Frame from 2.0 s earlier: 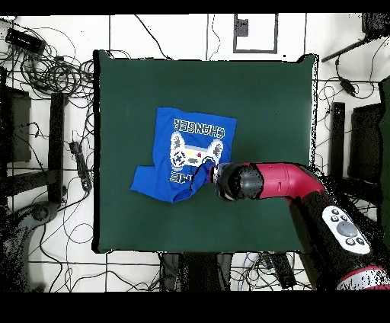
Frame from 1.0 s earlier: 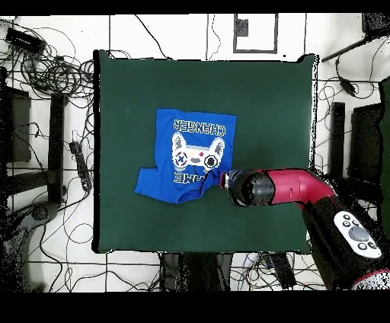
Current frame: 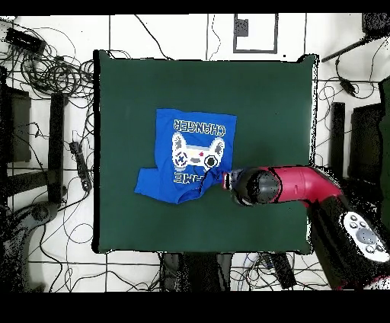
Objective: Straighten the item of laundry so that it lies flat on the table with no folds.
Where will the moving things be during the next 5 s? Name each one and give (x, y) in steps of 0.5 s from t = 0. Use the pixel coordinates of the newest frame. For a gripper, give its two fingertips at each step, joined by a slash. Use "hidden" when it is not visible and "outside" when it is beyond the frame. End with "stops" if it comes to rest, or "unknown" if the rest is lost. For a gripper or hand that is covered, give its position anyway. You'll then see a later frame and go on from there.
gripper: (229, 180)/(241, 180) (262, 187)/(274, 186) (252, 178)/(264, 176) (222, 160)/(234, 156) (198, 155)/(209, 150) (205, 158)/(217, 154) (212, 165)/(223, 161) (210, 175)/(221, 172) (209, 185)/(219, 181) (212, 185)/(222, 182) (229, 186)/(240, 184)

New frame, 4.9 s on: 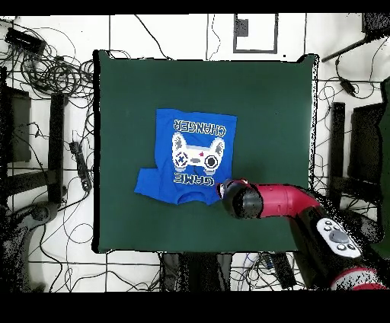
gripper: (224, 186)/(236, 183) (238, 186)/(249, 185) (237, 186)/(249, 185) (232, 184)/(243, 182) (219, 174)/(231, 172) (198, 169)/(210, 166) (180, 171)/(192, 169) (167, 169)/(178, 166) (156, 171)/(168, 169) (148, 174)/(160, 173) (138, 182)/(150, 181)

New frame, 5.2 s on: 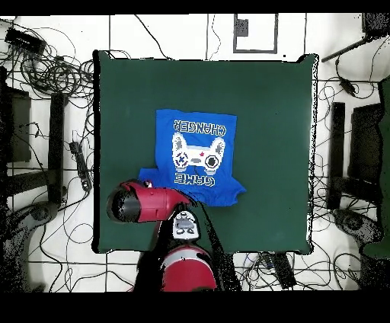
gripper: (133, 184)/(145, 184) (132, 188)/(143, 188) (132, 188)/(143, 187) (142, 187)/(142, 187) stops

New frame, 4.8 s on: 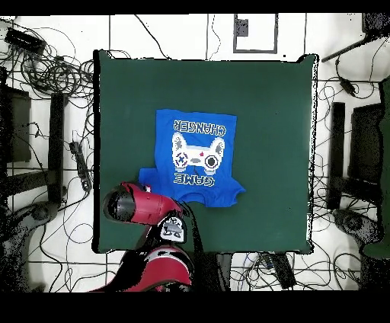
blue printed T-shirt: (193, 160) (193, 160) (191, 160) (184, 162) (180, 163) stops
gripper: (140, 186)/(140, 186) (140, 186)/(140, 186) (138, 186)/(138, 186) (126, 183)/(126, 183) (121, 182)/(121, 182) (119, 181)/(121, 181) (110, 180)/(121, 182) (109, 177)/(121, 179) (120, 167)/(132, 170) (138, 164)/(150, 167) (173, 168)/(186, 170)

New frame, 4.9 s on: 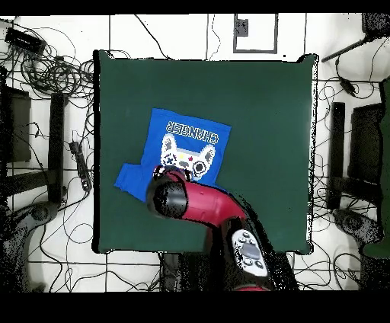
gripper: (169, 167)/(182, 170) (199, 174)/(211, 176) (218, 181)/(230, 183) (217, 188)/(228, 190) (214, 194)/(225, 196) (213, 196)/(224, 197) (214, 196)/(224, 197) (221, 196)/(221, 196) stops

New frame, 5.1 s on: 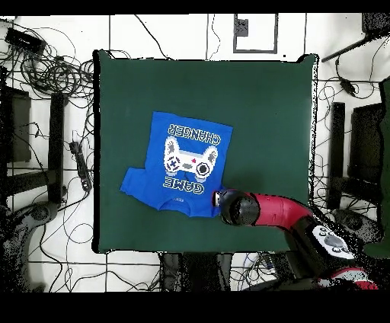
blue printed T-shirt: (185, 166) (185, 166) (186, 167) (193, 169) (201, 170) (206, 170) (213, 168) (223, 167) (235, 163) (244, 159) (249, 156)
gripper: (222, 196)/(222, 196) (222, 196)/(222, 196) (223, 195)/(223, 195) (233, 193)/(233, 193) (245, 188)/(245, 188) (251, 185)/(251, 185) (260, 178)/(260, 178) (270, 169)/(270, 169) (282, 159)/(282, 159) (292, 150)/(292, 150) (293, 146)/(300, 145)

